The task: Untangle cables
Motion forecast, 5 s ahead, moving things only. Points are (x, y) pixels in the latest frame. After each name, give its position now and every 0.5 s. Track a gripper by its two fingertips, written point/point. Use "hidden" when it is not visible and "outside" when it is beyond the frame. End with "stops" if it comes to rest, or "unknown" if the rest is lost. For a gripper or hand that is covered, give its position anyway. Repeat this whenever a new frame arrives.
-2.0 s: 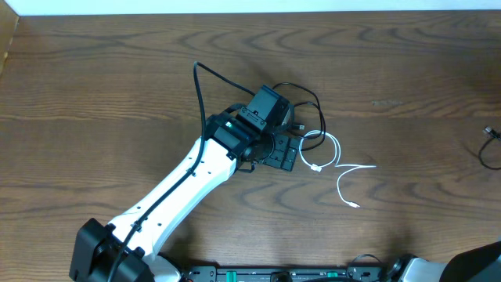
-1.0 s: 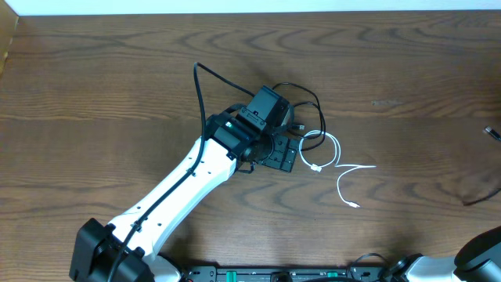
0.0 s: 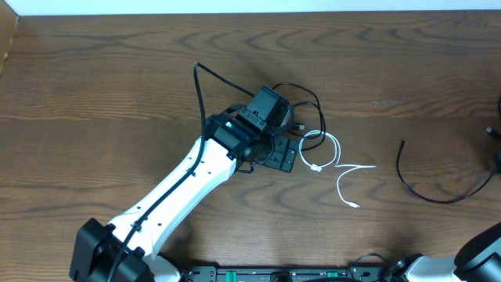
long thick black cable: (462, 168) (462, 168) (458, 164) (447, 149) (434, 139) (451, 141) (470, 133) (470, 128) (478, 125) (472, 162) (471, 166)
robot's right gripper: outside (482, 172)/(489, 189) (479, 185)/(479, 186) (457, 158)/(457, 158) (432, 150)/(432, 150) (462, 138)/(462, 138) outside outside outside outside (455, 121)/(475, 135)

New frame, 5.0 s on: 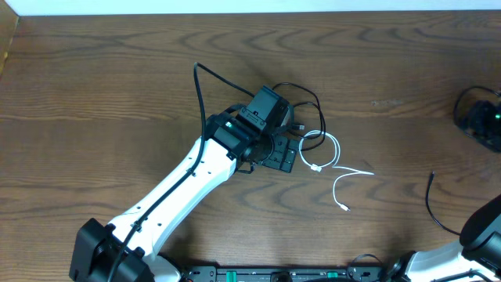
white cable: (330, 163) (330, 163) (330, 163) (330, 159) (329, 151) (323, 124) (319, 121) (317, 106) (327, 87) (347, 83) (349, 106)
robot's left gripper: (259, 148)/(293, 158) (245, 146)/(281, 151) (216, 146)/(256, 145) (216, 147)/(255, 146) (216, 148)/(256, 146) (251, 135)/(287, 136) (263, 138)/(297, 141) (287, 125)/(316, 135) (315, 121)/(322, 126) (323, 92)/(324, 93) (317, 101)/(317, 102)
robot's right gripper: (461, 122)/(481, 136) (380, 132)/(401, 133) (348, 160)/(366, 149) (350, 174)/(353, 171) (347, 132)/(347, 132) (343, 97)/(343, 97) (343, 75)/(343, 75) (343, 65)/(343, 65) (357, 39)/(357, 39) (440, 28)/(440, 28) (411, 65)/(411, 65)

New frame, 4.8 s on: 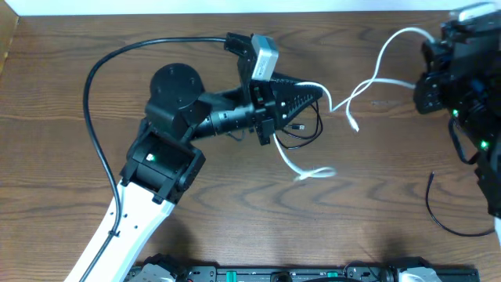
white cable: (350, 100) (348, 118) (346, 136) (427, 134) (488, 139) (487, 164) (487, 171) (487, 174) stops
robot's left gripper: (320, 88)/(321, 89) (311, 116)/(312, 117) (323, 133)/(330, 135) (286, 147)/(309, 152) (272, 146)/(296, 151) (266, 147)/(290, 153) (266, 147)/(290, 153) (266, 147)/(290, 153) (259, 140)/(284, 145) (266, 116)/(294, 122) (270, 134)/(297, 137)
robot's right gripper: (424, 47)/(424, 47) (397, 102)/(397, 102) (389, 104)/(389, 104) outside outside outside outside (475, 93)/outside (382, 105)/(416, 113) (375, 134)/(415, 141) (375, 138)/(415, 145)

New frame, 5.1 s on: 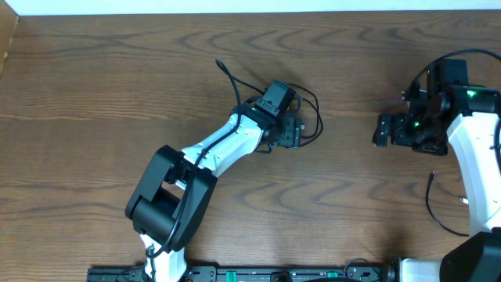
robot's left gripper: (272, 135)/(298, 135) (276, 130)/(302, 128) (277, 135)/(301, 131) (286, 135)/(291, 134) (281, 134)/(292, 132) (279, 127)/(293, 124) (281, 131)/(295, 129) (273, 137)/(286, 135) (259, 138)/(271, 137) (274, 106)/(297, 109) (276, 108)/(299, 111)
robot's right gripper: (375, 139)/(415, 147) (373, 145)/(413, 152) (373, 145)/(413, 152) (373, 145)/(413, 152) (374, 145)/(413, 153) (373, 146)/(413, 153) (373, 146)/(413, 153) (373, 147)/(413, 154) stops

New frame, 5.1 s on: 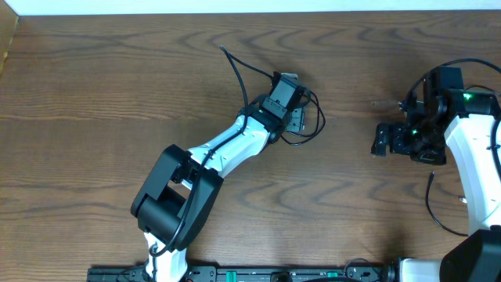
thin black cable: (300, 114) (299, 115) (308, 137) (318, 165) (329, 193) (328, 190) (324, 180) (320, 170) (323, 175) (320, 173) (320, 166)
robot's left gripper: (276, 109)/(299, 111) (269, 122)/(293, 126) (252, 150)/(273, 153) (277, 186)/(282, 187) (308, 180)/(309, 181) (300, 152)/(301, 153) (302, 146)/(304, 147) (315, 151)/(316, 152) (322, 153)/(323, 154) (316, 146)/(317, 146) (297, 150)/(311, 155)
robot's right gripper: (373, 151)/(413, 158) (373, 152)/(413, 159) (373, 152)/(413, 159) (373, 151)/(413, 159) (373, 151)/(413, 158) (344, 153)/(370, 150) (339, 152)/(357, 143) (342, 150)/(354, 144) (345, 148)/(351, 145) (347, 147)/(347, 147) (349, 145)/(349, 145)

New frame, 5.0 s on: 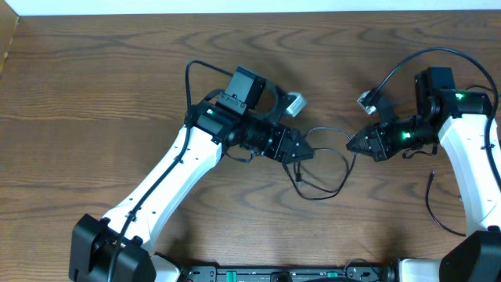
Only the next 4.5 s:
thin black cable: (320, 166) (373, 126) (457, 97) (491, 129) (476, 128) (481, 128) stops
robot's left gripper: (297, 150)/(311, 155) (247, 157)/(266, 163) (244, 156)/(263, 161) (244, 157)/(263, 161) (244, 156)/(264, 160) (244, 155)/(264, 160) (243, 146)/(268, 151) (215, 129)/(241, 129) (185, 160)/(223, 155) (179, 186)/(219, 181)
robot's right gripper: (349, 145)/(349, 145) (395, 99)/(395, 99) outside outside outside (493, 55)/outside (403, 80)/(443, 89) (362, 121)/(401, 120) (354, 157)/(392, 154) (349, 180)/(386, 180)

